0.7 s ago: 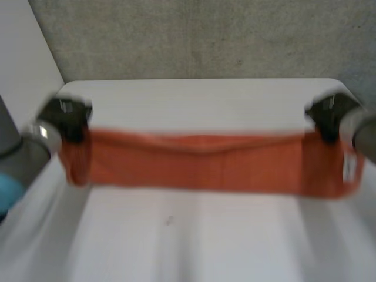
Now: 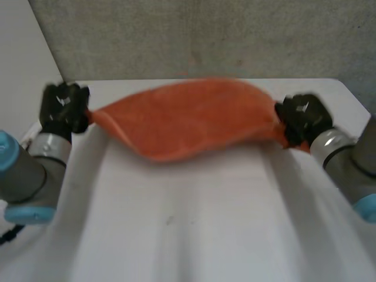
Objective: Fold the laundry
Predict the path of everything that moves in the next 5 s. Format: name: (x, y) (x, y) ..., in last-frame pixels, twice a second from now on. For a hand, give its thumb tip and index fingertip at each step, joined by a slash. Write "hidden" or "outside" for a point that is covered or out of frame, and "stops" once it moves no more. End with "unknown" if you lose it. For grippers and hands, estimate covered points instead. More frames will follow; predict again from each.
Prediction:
orange towel: (194, 119) (202, 153) (203, 171) (198, 169) (216, 170) (258, 174) (216, 175) (194, 177) (187, 179) (184, 181) (184, 182)
left robot hand: (87, 122)/(88, 107) (83, 143)/(88, 128) (86, 160)/(93, 133) (94, 171)/(102, 124) (93, 177)/(102, 127) (92, 176)/(100, 126) (101, 177)/(113, 126) (109, 179)/(122, 125) (117, 179)/(127, 125) (124, 162)/(132, 103) (132, 132)/(136, 68)
right robot hand: (287, 133)/(278, 114) (309, 150)/(295, 130) (314, 158)/(299, 130) (311, 169)/(298, 131) (323, 191)/(310, 155) outside (222, 194)/(197, 149) (212, 197)/(187, 151) (196, 202)/(170, 156) (214, 171)/(196, 118) (255, 115)/(250, 52)

